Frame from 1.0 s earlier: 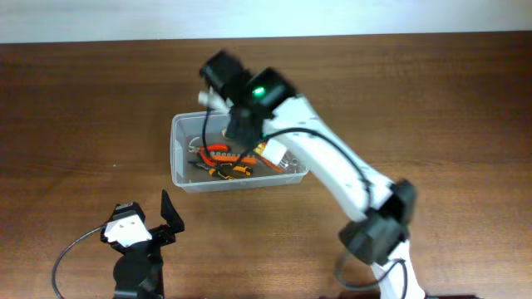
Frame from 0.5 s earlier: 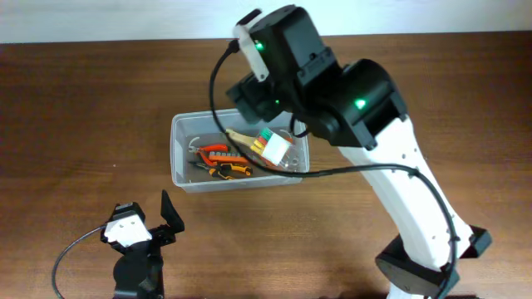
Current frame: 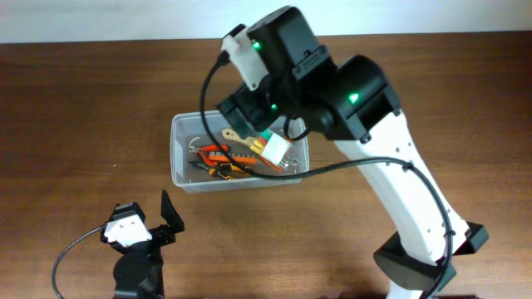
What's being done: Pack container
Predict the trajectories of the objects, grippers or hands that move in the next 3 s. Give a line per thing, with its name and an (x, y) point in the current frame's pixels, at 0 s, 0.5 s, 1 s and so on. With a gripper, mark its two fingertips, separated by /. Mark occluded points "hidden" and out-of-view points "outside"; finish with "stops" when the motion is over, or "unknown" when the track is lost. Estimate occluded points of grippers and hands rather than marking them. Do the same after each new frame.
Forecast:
robot's right gripper: (220, 110)/(259, 76) (348, 47)/(401, 19) (400, 193)/(460, 167) (350, 210)/(390, 188) (343, 215)/(380, 193) stops

